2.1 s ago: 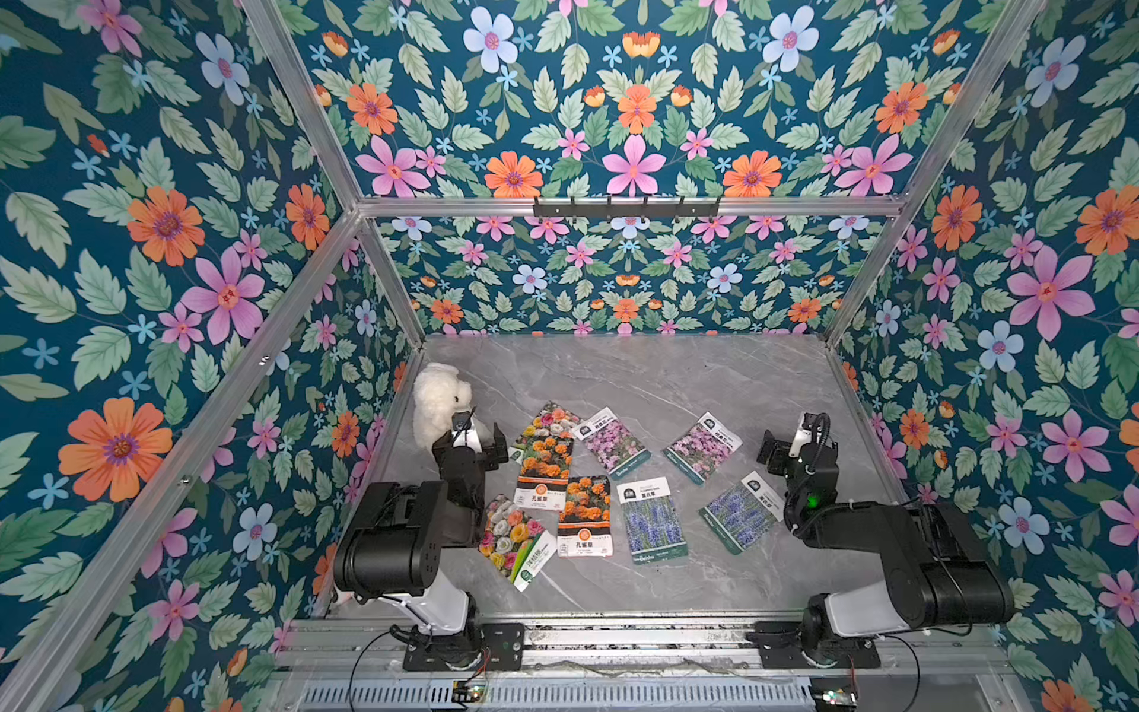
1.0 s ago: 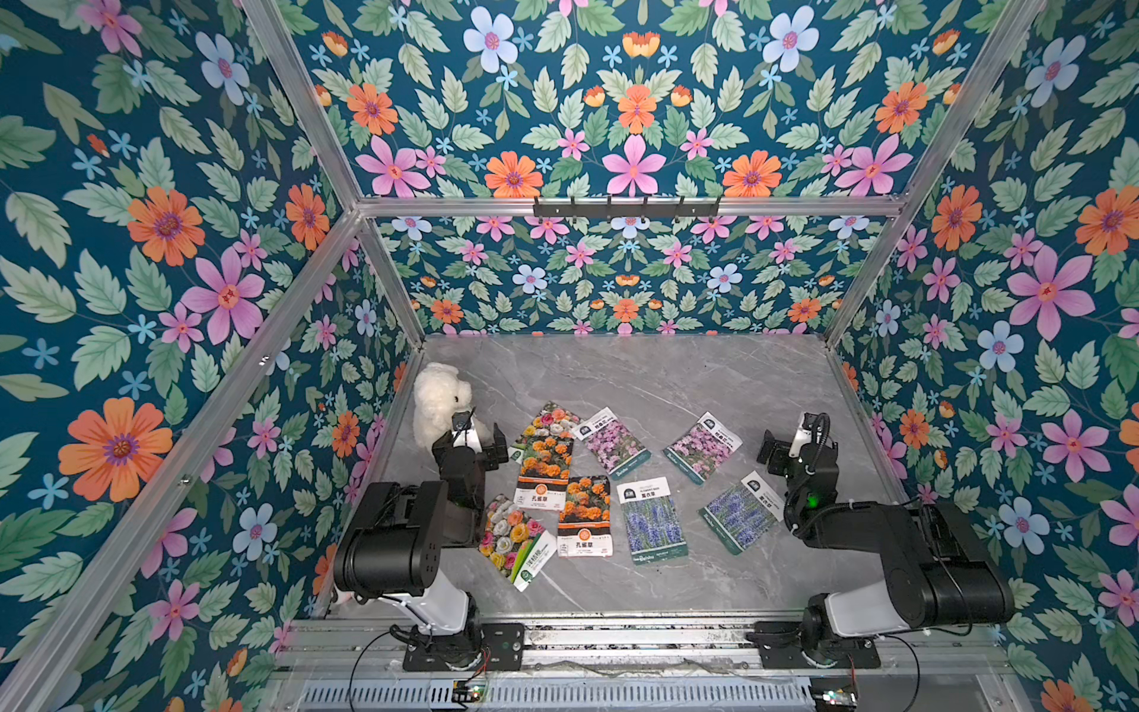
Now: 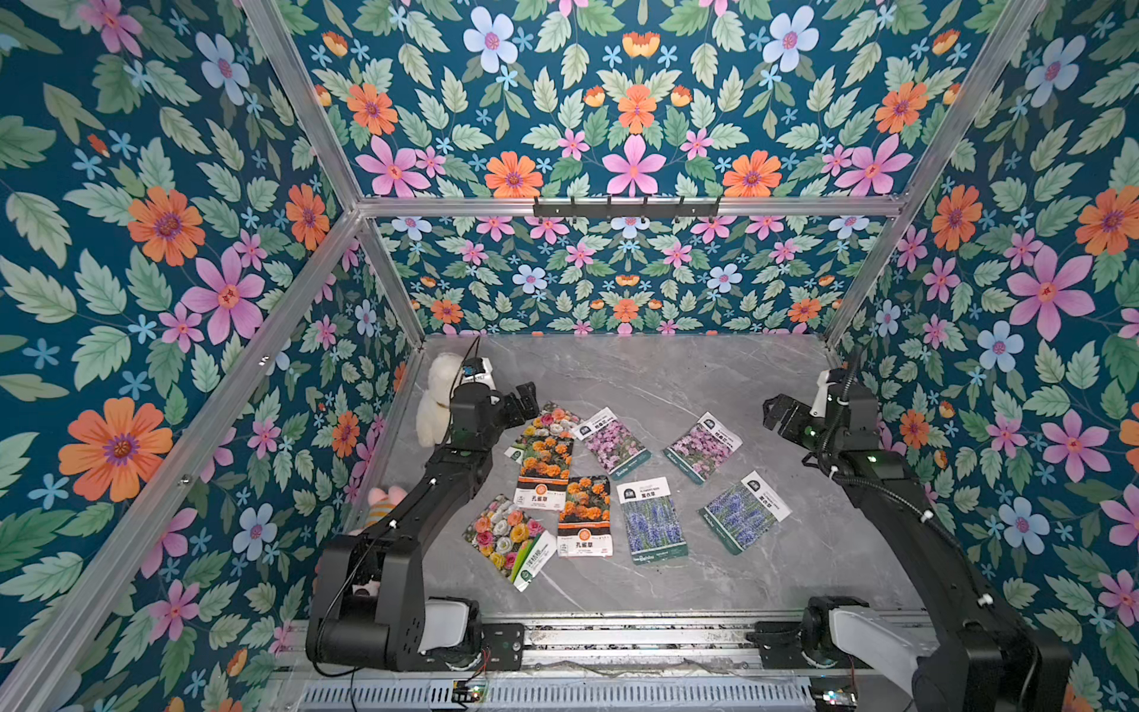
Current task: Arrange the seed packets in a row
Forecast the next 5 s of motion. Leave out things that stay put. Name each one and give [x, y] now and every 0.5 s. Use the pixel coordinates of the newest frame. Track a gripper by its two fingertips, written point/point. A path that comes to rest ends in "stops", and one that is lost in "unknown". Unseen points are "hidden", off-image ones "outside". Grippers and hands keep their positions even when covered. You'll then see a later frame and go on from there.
pink flower seed packet: [612, 443] [612, 443] [613, 443] [614, 441] [613, 434] [627, 417] [635, 410] [682, 404] [778, 422] [787, 434] [795, 432]
robot's left gripper: [494, 396]/[532, 385] [561, 426]/[594, 416] [580, 456]/[597, 445] [593, 450]/[603, 443] [607, 446]/[608, 446] [623, 429]/[624, 428] [628, 424]/[629, 423] [605, 421]/[622, 412] [577, 429]/[608, 418] [569, 429]/[602, 419] [566, 433]/[600, 422]
robot's right gripper: [764, 404]/[803, 422] [671, 418]/[702, 429] [631, 426]/[648, 431] [632, 443]/[647, 448] [632, 443]/[648, 449] [641, 415]/[659, 430] [650, 412]/[655, 417] [698, 404]/[698, 404] [799, 429]/[800, 430] [781, 431]/[815, 444] [771, 443]/[800, 457]

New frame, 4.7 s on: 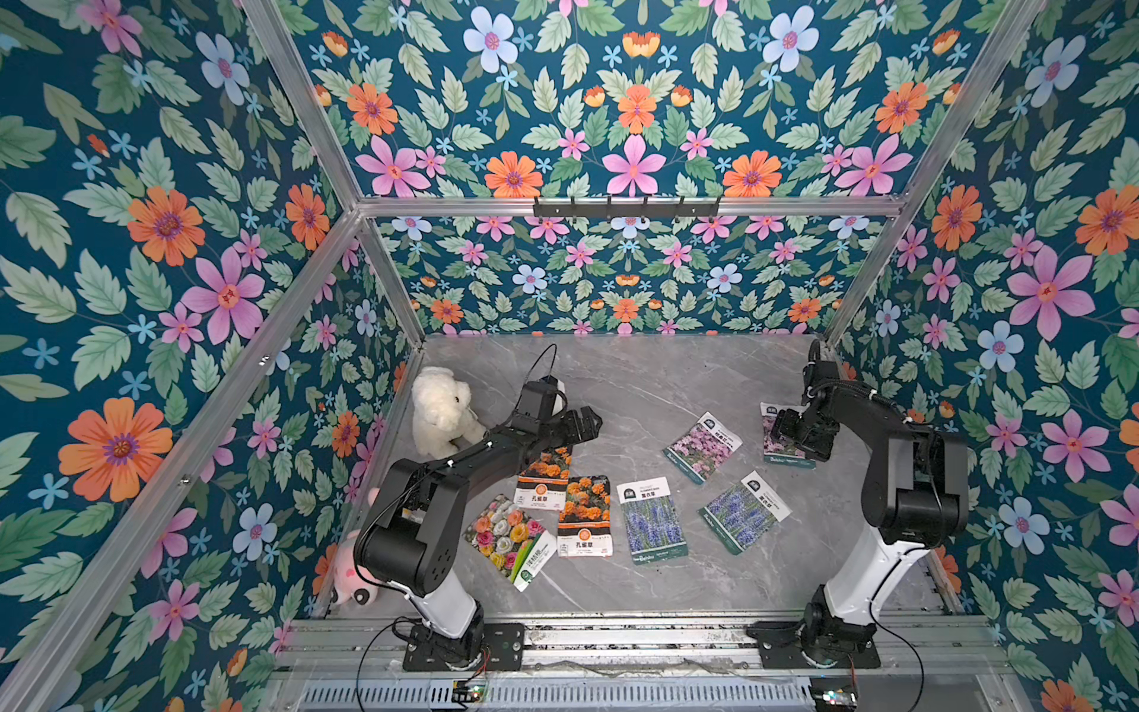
pink flower seed packet: [787, 434] [802, 431] [813, 429] [814, 429] [816, 430] [826, 432] stops
robot's left gripper: [567, 431]/[600, 421] [567, 430]/[601, 420] [571, 424]/[604, 414] [571, 427]/[603, 417] [570, 430]/[603, 419] [570, 432]/[603, 421] [570, 429]/[603, 418] [596, 421]/[627, 413] [643, 441]/[661, 436] [659, 453]/[671, 449] [672, 447]/[672, 447]
robot's right gripper: [774, 440]/[805, 455] [781, 440]/[811, 454] [798, 440]/[829, 452] [782, 424]/[812, 439] [789, 416]/[813, 435] [801, 422]/[822, 440] [805, 420]/[830, 439] [751, 421]/[777, 439] [719, 441]/[732, 451] [711, 440]/[721, 448] [708, 437]/[721, 447]

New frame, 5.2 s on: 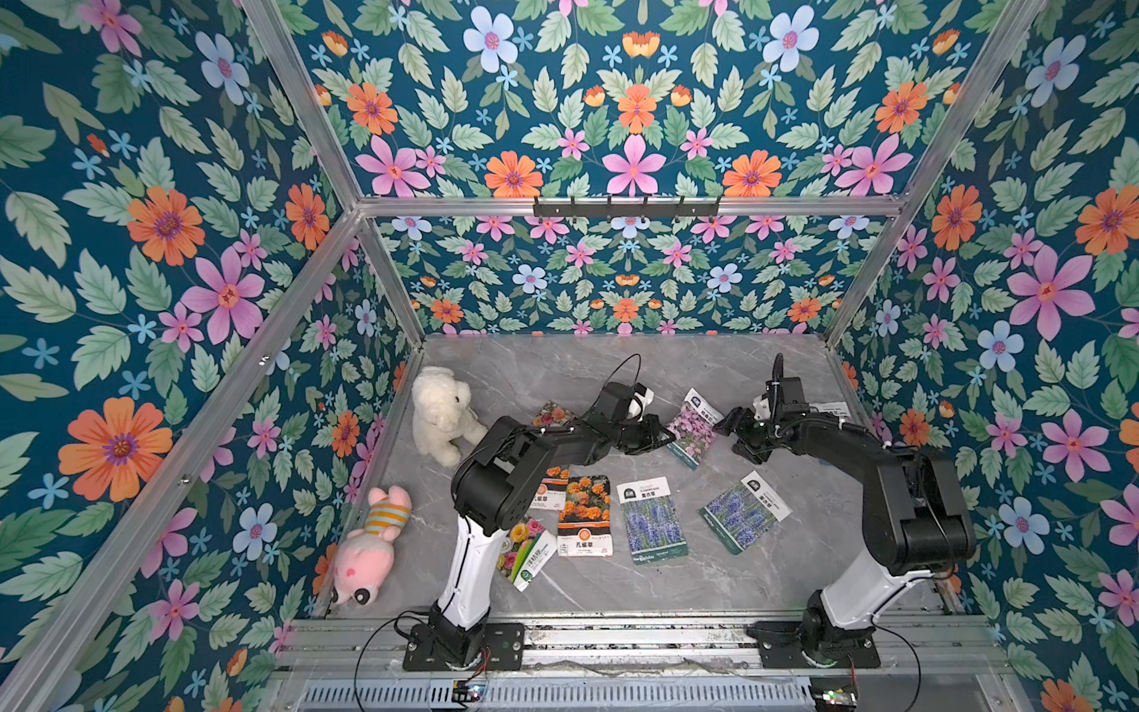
pink flower seed packet: [694, 429] [703, 399] [717, 400] [753, 414] [758, 431] [760, 436] [764, 436] [784, 438] [794, 438] stops
robot's left gripper: [672, 437]/[674, 437] [680, 413]/[681, 412] [664, 415]/[676, 406] [599, 407]/[630, 396] [565, 409]/[602, 401] [553, 415]/[592, 407] [552, 418]/[591, 410] [553, 420]/[591, 412] stops
robot's right gripper: [713, 429]/[732, 448] [707, 399]/[712, 413] [728, 395]/[729, 397] [764, 416]/[766, 417] [768, 420]/[790, 428] [743, 434]/[776, 445] [742, 439]/[770, 449] [765, 445]/[793, 455] [775, 447]/[803, 457] [778, 436]/[809, 446] [771, 430]/[806, 446]

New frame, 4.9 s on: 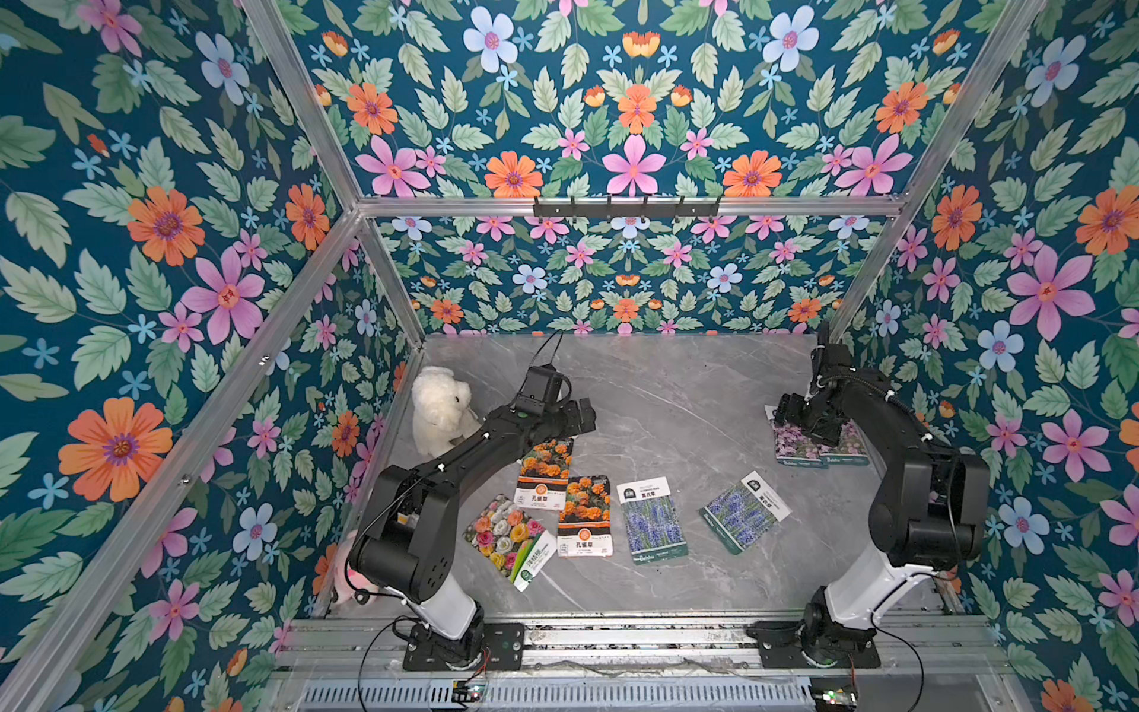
blue lavender seed packet: [744, 513] [744, 513] [744, 513] [744, 513] [741, 508] [730, 488] [703, 439] [695, 421] [700, 412] [728, 433] [731, 440]
robot's left gripper: [557, 424]/[594, 415] [600, 439]/[634, 436] [675, 476]/[694, 475] [685, 508]/[699, 507] [697, 508]/[707, 507] [703, 492]/[704, 492] [673, 441]/[673, 440] [672, 426]/[672, 426] [641, 433]/[652, 419] [573, 430]/[607, 414] [553, 432]/[591, 417]
robot's right gripper: [777, 424]/[811, 439] [760, 478]/[791, 500] [752, 505]/[768, 521] [750, 500]/[766, 515] [745, 498]/[760, 512] [746, 490]/[762, 505] [725, 441]/[737, 470] [702, 418]/[702, 433] [706, 405]/[706, 405] [733, 428]/[734, 429] [740, 432]/[771, 443]

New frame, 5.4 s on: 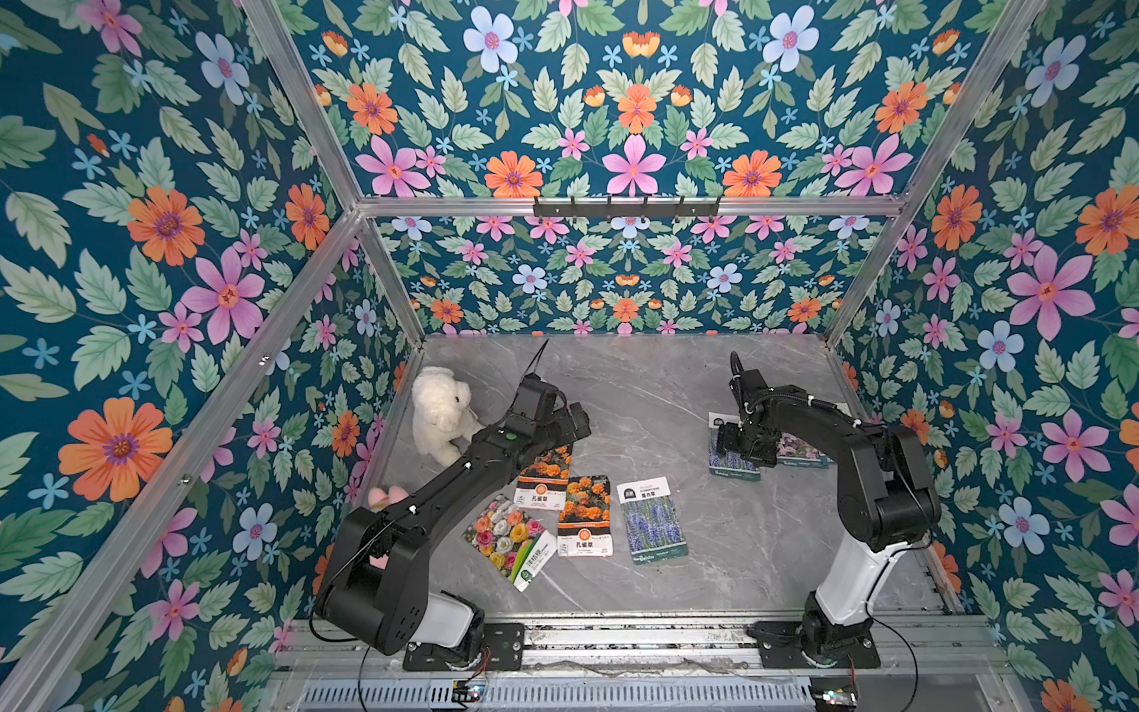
robot's left gripper: [549, 433]/[587, 418] [549, 436]/[587, 421] [549, 437]/[586, 422] [549, 438]/[586, 423] [549, 438]/[586, 423] [549, 438]/[586, 423] [597, 484]/[625, 474] [607, 511]/[622, 506] [614, 514]/[623, 511] [621, 512]/[632, 507] [627, 503]/[643, 498]
robot's right gripper: [721, 455]/[753, 463] [715, 454]/[748, 461] [730, 449]/[762, 455] [734, 449]/[765, 452] [733, 446]/[765, 449] [741, 414]/[776, 421] [692, 473]/[716, 483] [662, 494]/[672, 498] [663, 504]/[672, 507] stops

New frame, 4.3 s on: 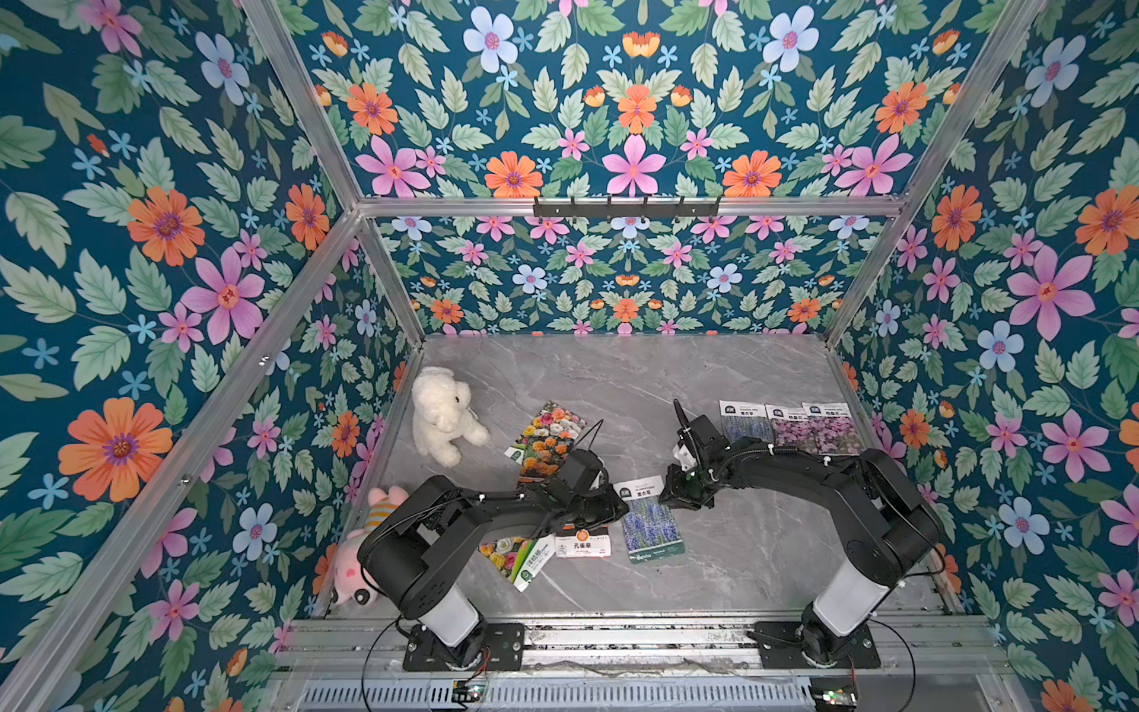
blue lavender seed packet: [648, 518] [646, 514] [644, 509] [644, 497] [645, 459] [651, 436] [662, 431] [681, 433] [699, 434] stops
robot's left gripper: [618, 513]/[627, 510] [623, 509]/[638, 504] [629, 498]/[642, 494] [630, 487]/[630, 487] [633, 443]/[633, 443] [632, 427]/[632, 427] [605, 428]/[624, 418] [553, 436]/[591, 424] [546, 440]/[585, 427] stops
robot's right gripper: [660, 502]/[669, 505] [659, 502]/[667, 505] [658, 502]/[665, 504] [663, 495]/[677, 501] [659, 451]/[677, 466] [662, 440]/[666, 444] [677, 430]/[677, 430] [708, 418]/[708, 418] [715, 422]/[731, 433] [700, 437]/[730, 444] [684, 442]/[714, 447]

